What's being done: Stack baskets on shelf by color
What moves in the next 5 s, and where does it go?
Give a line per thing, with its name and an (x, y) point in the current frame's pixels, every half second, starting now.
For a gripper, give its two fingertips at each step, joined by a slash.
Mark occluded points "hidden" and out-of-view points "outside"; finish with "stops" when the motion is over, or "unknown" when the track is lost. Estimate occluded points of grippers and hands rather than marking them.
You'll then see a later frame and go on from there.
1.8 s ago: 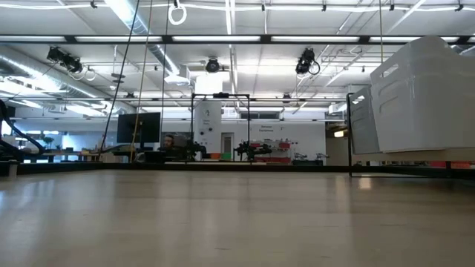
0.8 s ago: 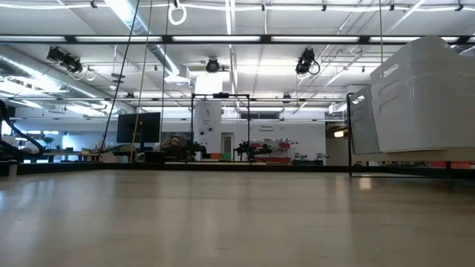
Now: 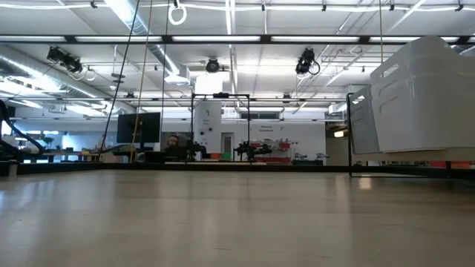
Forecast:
red plastic basket: hidden hidden hidden hidden hidden hidden hidden hidden hidden (382, 12) (415, 8)

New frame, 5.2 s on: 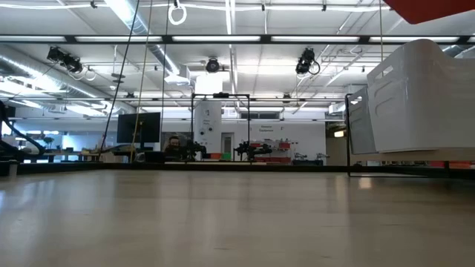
red plastic basket: (429, 6) (440, 5) (451, 4) (457, 4) hidden hidden hidden hidden hidden hidden hidden
white plastic basket: (422, 101) (427, 97) (431, 93) (435, 89) (437, 87) stops
gray plastic basket: (381, 119) (384, 118) (387, 116) (390, 114) stops

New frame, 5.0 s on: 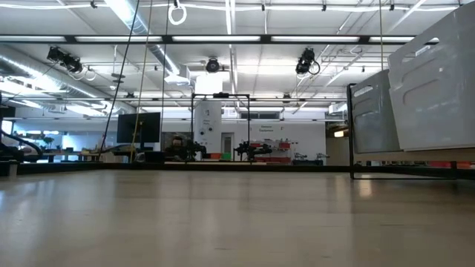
robot's left gripper: outside outside (167, 11)/(167, 11) (153, 27)/(153, 27) (136, 32)/(135, 30) stops
robot's right gripper: outside outside (315, 23)/(315, 23) (329, 35)/(329, 35) (350, 22)/(349, 24) stops

